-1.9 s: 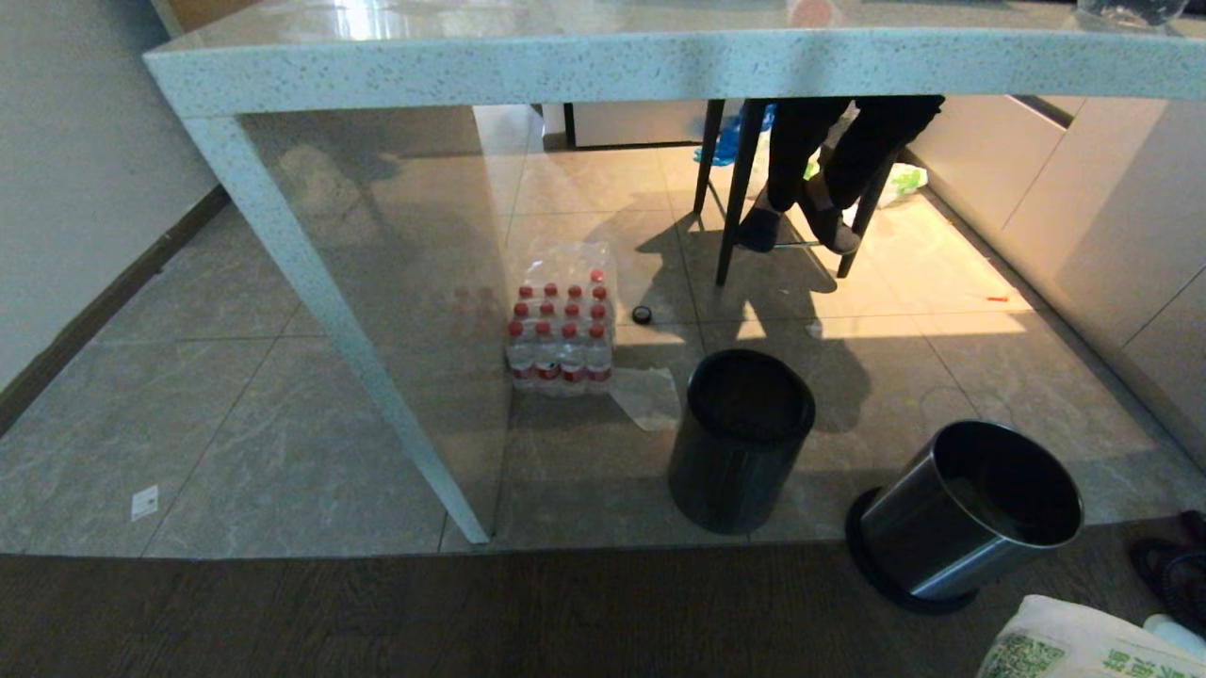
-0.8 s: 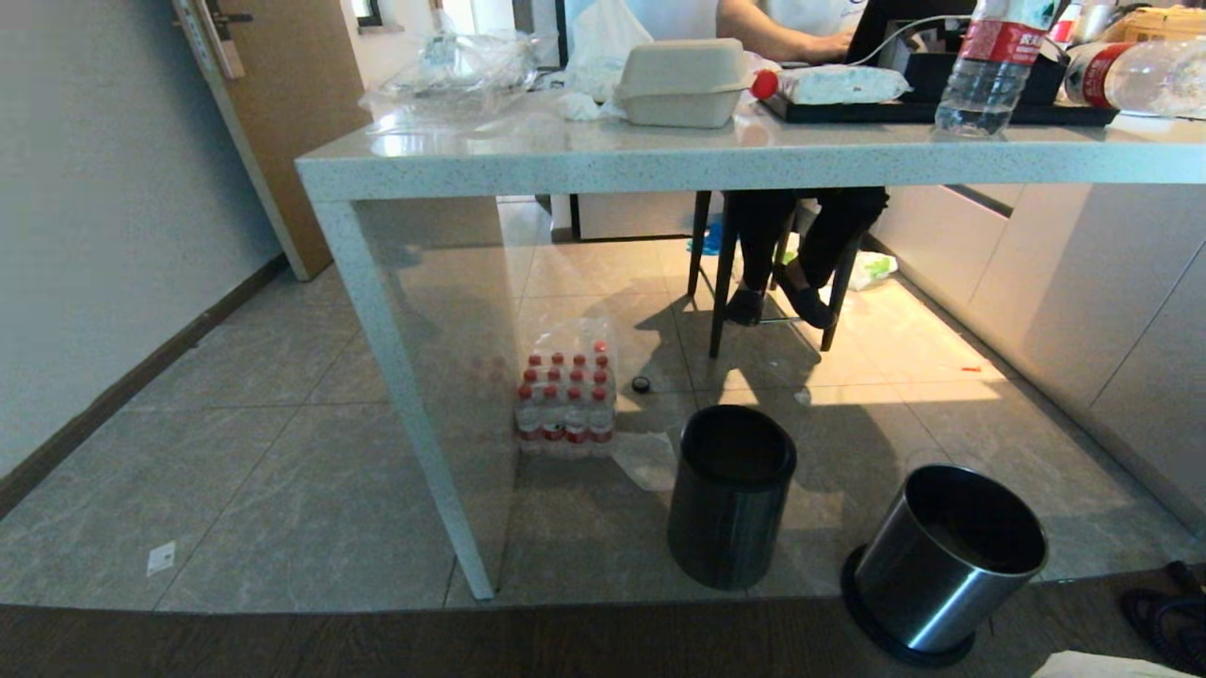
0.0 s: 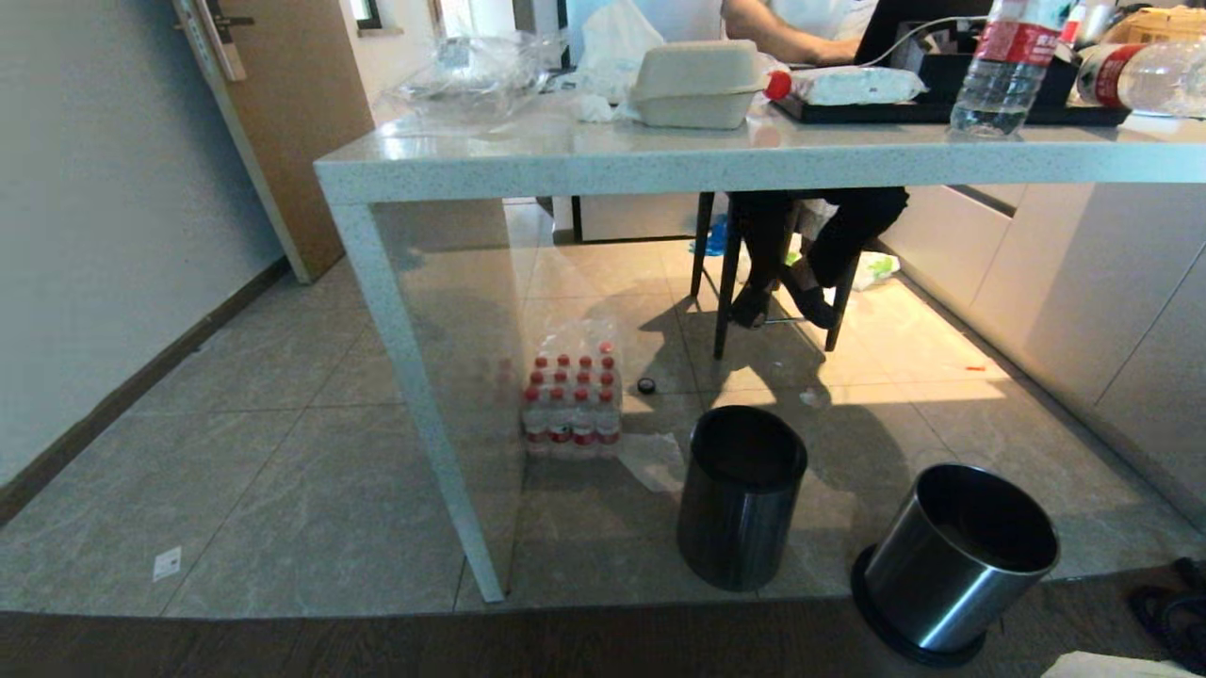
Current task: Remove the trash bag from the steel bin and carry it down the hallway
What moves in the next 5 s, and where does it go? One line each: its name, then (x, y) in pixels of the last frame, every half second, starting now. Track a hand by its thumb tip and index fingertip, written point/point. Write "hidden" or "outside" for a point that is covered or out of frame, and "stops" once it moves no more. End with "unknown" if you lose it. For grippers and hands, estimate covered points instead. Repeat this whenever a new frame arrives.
person's hand: (854, 53)/(872, 51) (916, 52)/(935, 48) (972, 34)/(997, 26) outside outside outside outside outside outside outside outside

